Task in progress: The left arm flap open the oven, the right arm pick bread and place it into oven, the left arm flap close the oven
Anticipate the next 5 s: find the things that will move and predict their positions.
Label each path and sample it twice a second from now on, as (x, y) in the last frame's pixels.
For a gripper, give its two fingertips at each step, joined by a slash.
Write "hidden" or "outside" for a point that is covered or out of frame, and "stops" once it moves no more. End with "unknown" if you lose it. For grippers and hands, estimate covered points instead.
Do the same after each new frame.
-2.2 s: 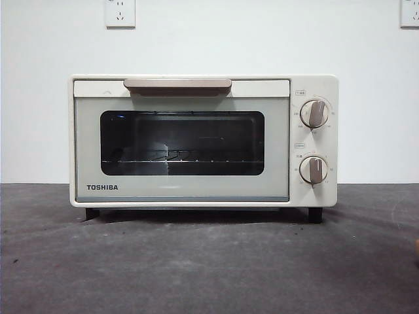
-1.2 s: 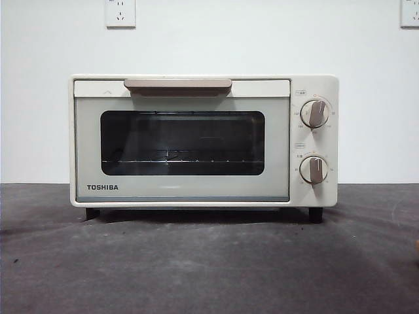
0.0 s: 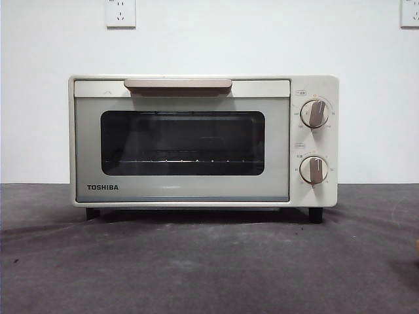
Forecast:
golden bread roll: (418, 247) (418, 247) (418, 247) (418, 247) hidden hidden (416, 204) (410, 99) hidden hidden hidden
left gripper: outside outside outside outside outside outside outside outside (139, 32)/(147, 22) (162, 62)/(168, 58) (169, 73)/(174, 68)

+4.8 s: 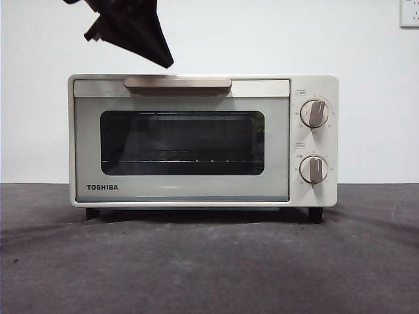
golden bread roll: hidden hidden hidden hidden hidden hidden (358, 35) (234, 107) (217, 133) (217, 148) (217, 150)
oven door with glass window: (182, 140) (182, 140) (181, 140) (177, 151) (174, 182) (174, 217) stops
left gripper: (167, 67)/(172, 63) (171, 81)/(177, 78) (161, 86)/(167, 82) (151, 124)/(158, 119) (127, 171)/(135, 164) (101, 122)/(110, 115) (71, 50)/(81, 42) outside outside outside (20, 22)/(29, 16)
right gripper: outside outside outside outside outside outside outside (197, 105)/(233, 118) (204, 121)/(236, 132) (193, 129)/(240, 145) (225, 43)/(284, 70)

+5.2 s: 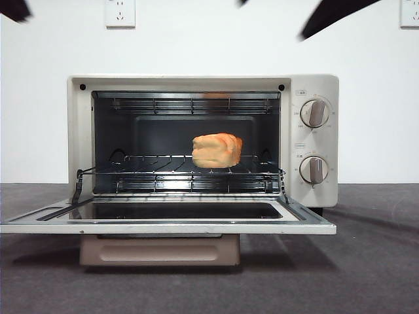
oven door with glass window: (174, 218) (174, 218) (174, 218) (174, 218) (176, 176) (180, 146) (182, 140) stops
left gripper: (20, 22)/(29, 16) (40, 116)/(46, 111) (13, 213)/(16, 210) (4, 251)/(7, 247) (40, 195)/(42, 192) (69, 126)/(71, 122) (75, 69)/(77, 65) (48, 19)/(50, 17) outside outside outside

